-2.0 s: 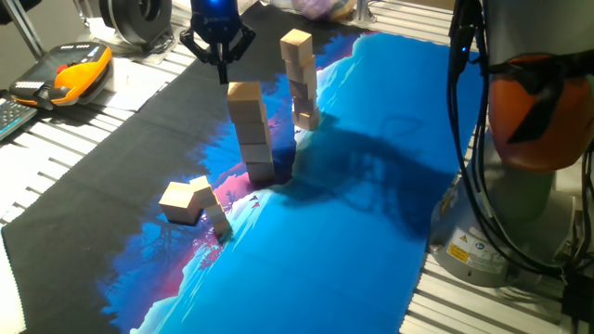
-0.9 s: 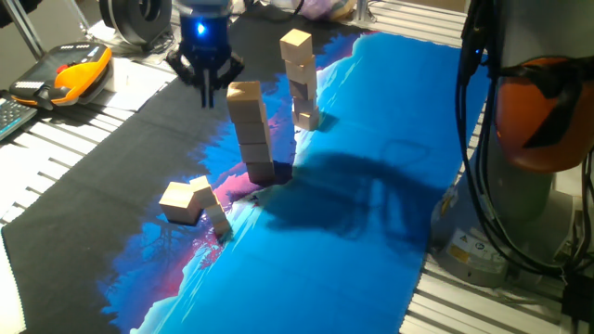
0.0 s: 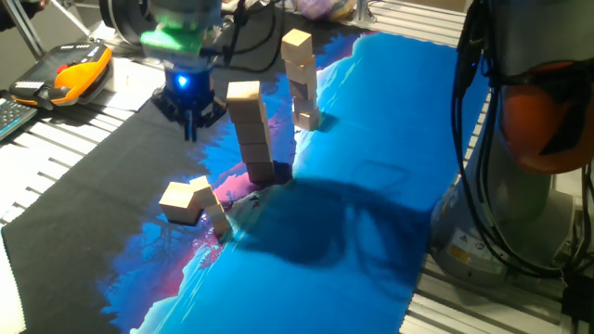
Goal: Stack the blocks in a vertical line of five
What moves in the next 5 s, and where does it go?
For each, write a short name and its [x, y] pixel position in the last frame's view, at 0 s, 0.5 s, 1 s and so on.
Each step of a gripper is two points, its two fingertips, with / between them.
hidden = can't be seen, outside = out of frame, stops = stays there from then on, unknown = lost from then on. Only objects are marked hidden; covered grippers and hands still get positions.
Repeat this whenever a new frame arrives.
gripper: [189, 137]/[194, 138] [188, 143]/[193, 143] [188, 143]/[193, 143] [191, 143]/[191, 143] [189, 144]/[190, 144] [164, 153]/[181, 154] [154, 167]/[186, 169] [148, 176]/[190, 179] [149, 182]/[191, 184] [152, 188]/[194, 189] [154, 189]/[195, 190]

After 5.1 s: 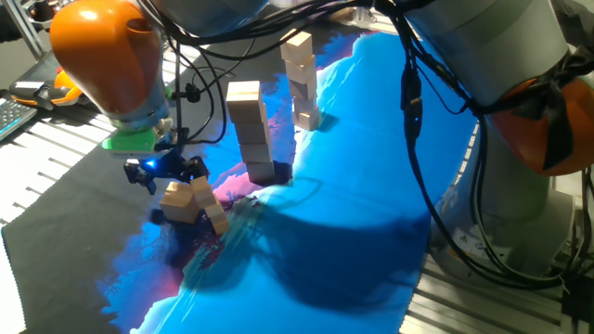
large wooden cube: [180, 203] [178, 202] [177, 202] [172, 193] [167, 179] [167, 158] [171, 132] [172, 120] [171, 119] [173, 115] [179, 101]
gripper: [154, 189]/[196, 190] [156, 192]/[196, 193] [162, 195]/[191, 194] [159, 190]/[188, 190] [152, 173]/[182, 174] [150, 148]/[180, 150] [158, 120]/[189, 121] [157, 109]/[189, 111] [157, 111]/[189, 111] [157, 112]/[189, 111] [162, 96]/[195, 96]

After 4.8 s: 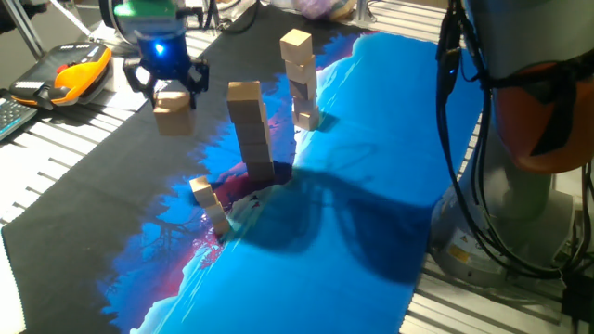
large wooden cube: [175, 113] [185, 83] [198, 75] [215, 65] [219, 63] [223, 62] [227, 60] [231, 66] [236, 74] stops
gripper: [159, 106]/[191, 106] [167, 77]/[201, 77] [186, 62]/[219, 60] [200, 57]/[233, 53] [195, 57]/[227, 54] [195, 57]/[227, 54] [210, 52]/[243, 49] [216, 61]/[249, 59] [220, 67]/[252, 65] stops

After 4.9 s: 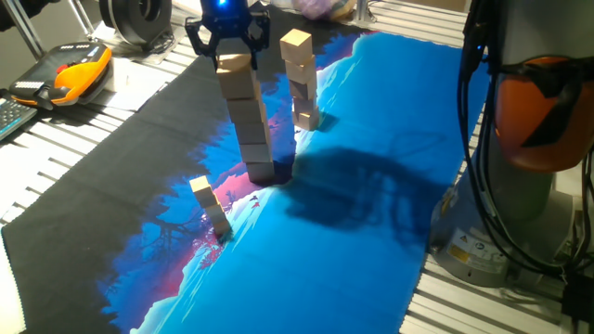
gripper: [221, 69]/[253, 67] [221, 70]/[252, 67] [216, 69]/[252, 65] [212, 62]/[249, 58] [209, 51]/[246, 46] [221, 39]/[240, 36] [233, 38]/[234, 38] [232, 49]/[232, 49] [234, 63]/[234, 63] [236, 69]/[236, 69] [237, 71]/[237, 71]

